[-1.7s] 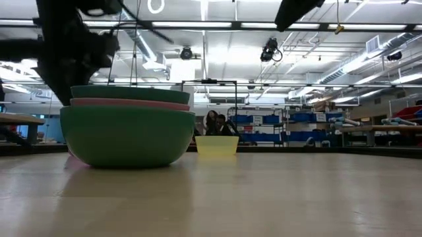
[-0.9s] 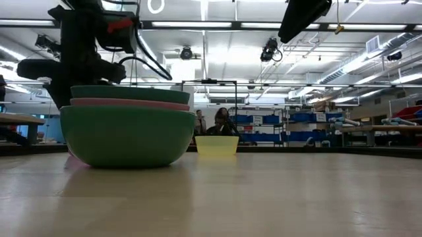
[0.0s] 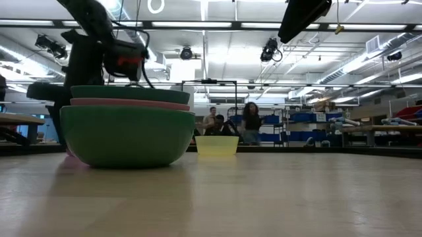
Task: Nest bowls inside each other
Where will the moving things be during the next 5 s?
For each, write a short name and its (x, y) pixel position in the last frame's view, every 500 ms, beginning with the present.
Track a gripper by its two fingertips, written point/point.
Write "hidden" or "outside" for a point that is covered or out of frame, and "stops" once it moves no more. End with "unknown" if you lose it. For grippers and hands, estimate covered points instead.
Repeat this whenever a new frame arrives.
translucent pink bowl: (93, 144) (112, 111) (127, 79) (126, 66) (122, 75) hidden hidden hidden hidden hidden hidden
robot's left gripper: (74, 146)/(67, 146) (78, 148)/(78, 148) (134, 76)/(134, 76) (118, 65)/(118, 65) (120, 66)/(117, 61) (125, 40)/(121, 31) (125, 36)/(122, 26) outside outside outside outside
robot's right gripper: (281, 39)/(283, 42) (281, 39)/(283, 43) (285, 42)/(287, 45) (291, 48)/(294, 49) (290, 48)/(293, 50) (290, 48)/(293, 50) (289, 48)/(292, 50) (231, 53)/(235, 56) (203, 116)/(207, 118) (203, 128)/(210, 129) (208, 159)/(213, 158)

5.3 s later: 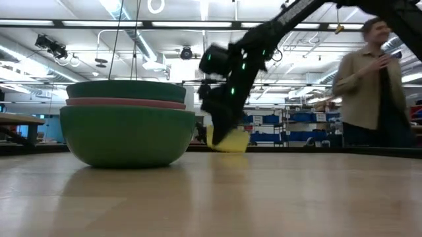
translucent yellow bowl: (228, 140) (199, 58) (153, 31) (143, 68) (125, 95) stops
robot's right gripper: (213, 144)/(213, 144) (185, 39)/(185, 39) (128, 11)/(128, 11) (127, 49)/(128, 52) (132, 55)/(137, 65) outside outside outside outside outside outside

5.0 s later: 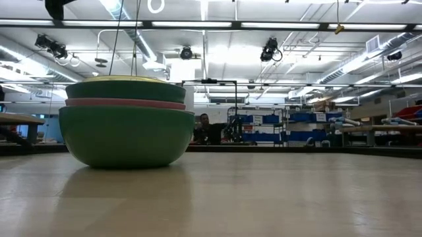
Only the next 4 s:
robot's left gripper: outside outside (95, 0)/outside (101, 19)/(100, 15) (105, 39)/(105, 35) (108, 67)/(109, 65) (110, 72)/(111, 70) stops
robot's right gripper: outside outside outside outside (340, 4)/(329, 15) (331, 58)/(324, 65) (329, 89)/(323, 93) stops

